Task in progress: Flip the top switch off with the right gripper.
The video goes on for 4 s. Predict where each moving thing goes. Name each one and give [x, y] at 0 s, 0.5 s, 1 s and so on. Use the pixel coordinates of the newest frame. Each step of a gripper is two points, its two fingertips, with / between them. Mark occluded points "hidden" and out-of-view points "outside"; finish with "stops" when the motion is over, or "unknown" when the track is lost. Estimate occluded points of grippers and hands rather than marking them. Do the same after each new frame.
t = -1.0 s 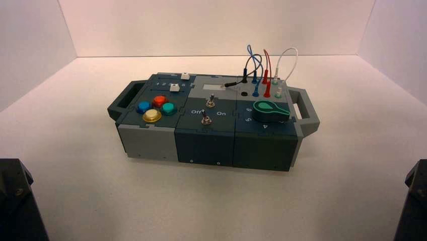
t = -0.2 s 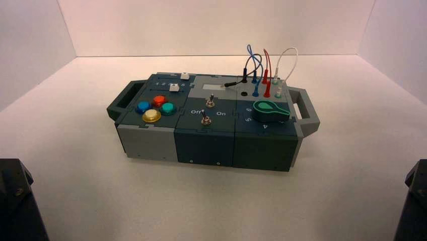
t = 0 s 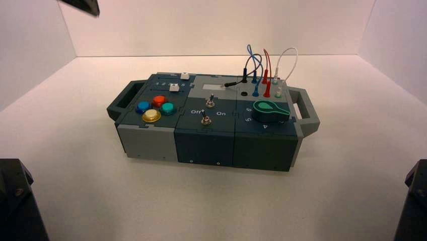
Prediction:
robot's left gripper: [90, 5]/[90, 5] [112, 46]/[113, 46] [122, 78]/[122, 78] [132, 90]/[132, 90] [136, 103]/[136, 103] stops
robot's right gripper: outside [261, 22]/[262, 22] [244, 50]/[244, 50] [236, 58]/[236, 58] [226, 79]/[227, 79] [230, 89]/[231, 89] [221, 87]/[222, 87] [218, 92]/[218, 92] [215, 94]/[216, 94]

